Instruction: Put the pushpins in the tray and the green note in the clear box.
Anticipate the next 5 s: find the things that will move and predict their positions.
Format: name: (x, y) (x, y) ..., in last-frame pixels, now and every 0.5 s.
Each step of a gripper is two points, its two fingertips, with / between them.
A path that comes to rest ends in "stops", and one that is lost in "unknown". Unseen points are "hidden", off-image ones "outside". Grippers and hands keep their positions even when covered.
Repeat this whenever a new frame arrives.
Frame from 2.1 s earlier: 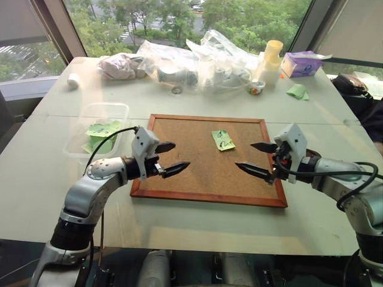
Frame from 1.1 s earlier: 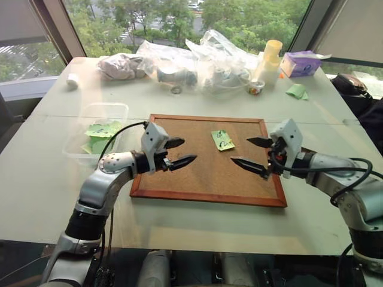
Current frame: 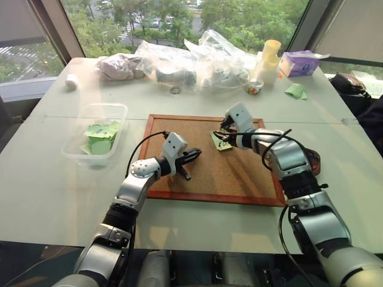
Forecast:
yellow pushpin: (221, 143) (219, 139) (218, 135) (227, 116) (248, 128) (270, 141) hidden hidden (288, 149) stops
dark pushpin: hidden hidden hidden (226, 141) (226, 141) (226, 141) (225, 141) (224, 141) (224, 141) (233, 143) (258, 149)
right gripper: (221, 128)/(214, 135) (219, 130)/(215, 134) (218, 129)/(215, 131) (227, 113)/(225, 114) (248, 126)/(246, 127) (269, 139)/(266, 141) (276, 141)/(271, 142) (255, 140)/(250, 142) (233, 139)/(230, 141) (234, 141)/(232, 143) (259, 145)/(256, 148)

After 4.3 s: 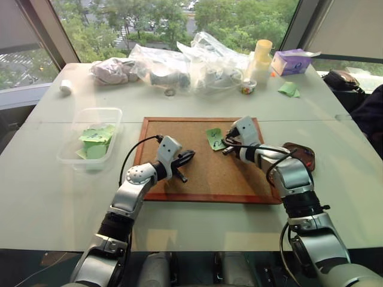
green paper note: (216, 139) (216, 139) (216, 139) (215, 139) (215, 139) (214, 139) (214, 136) (215, 130) (214, 128) (212, 130) (210, 132)
dark pushpin: (223, 141) (248, 146) (272, 152) (287, 156) (287, 156) (287, 157) hidden hidden hidden hidden hidden
blue pushpin: (213, 134) (213, 134) (212, 134) (212, 135) (212, 135) (211, 135) (212, 132) (213, 127) (213, 126) (212, 132) (230, 131)
left gripper: (193, 151)/(195, 152) (193, 151)/(195, 153) (193, 152)/(195, 153) (193, 152)/(195, 154) (192, 152)/(194, 153) (192, 151)/(194, 153) (191, 151)/(194, 153) (191, 151)/(194, 153) (187, 137)/(196, 142) (203, 126)/(209, 128) (204, 124)/(208, 126)
right gripper: (224, 139)/(222, 141) (249, 143)/(246, 146) (273, 148)/(270, 150) (281, 147)/(276, 152) (251, 143)/(247, 147) (220, 139)/(217, 143) (214, 137)/(211, 139) (215, 132)/(212, 135) (214, 131)/(212, 133) (212, 133)/(209, 135) (230, 130)/(227, 132)

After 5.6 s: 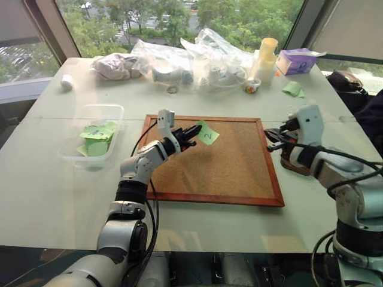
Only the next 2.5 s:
green paper note: (207, 133) (207, 131) (205, 129) (203, 127) (104, 83) (81, 125)
blue pushpin: (266, 132) (287, 152) (295, 161) (293, 161) hidden hidden
left gripper: (199, 125)/(202, 126) (199, 122)/(201, 124) (198, 121)/(200, 122) (195, 119)/(197, 121) (91, 77)/(95, 78) (82, 115)/(87, 113)
right gripper: (266, 129)/(264, 131) (288, 146)/(285, 148) (295, 144)/(290, 146) (295, 126)/(288, 126) (235, 127)/(218, 137) (229, 128)/(213, 140)

